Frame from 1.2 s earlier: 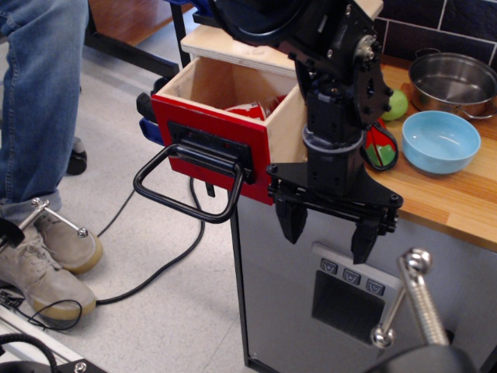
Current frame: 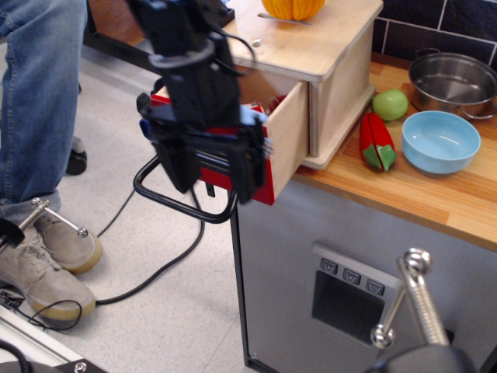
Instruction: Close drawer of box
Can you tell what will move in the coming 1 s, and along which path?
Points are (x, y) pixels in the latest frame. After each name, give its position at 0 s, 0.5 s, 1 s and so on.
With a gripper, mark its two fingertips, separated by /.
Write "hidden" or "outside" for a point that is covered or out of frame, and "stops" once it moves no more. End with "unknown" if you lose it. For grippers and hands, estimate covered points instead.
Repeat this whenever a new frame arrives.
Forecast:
wooden drawer with red front: (225, 137) (225, 137) (248, 111)
black gripper: (183, 192)/(244, 203) (169, 158)/(223, 170) (192, 106)/(242, 117)

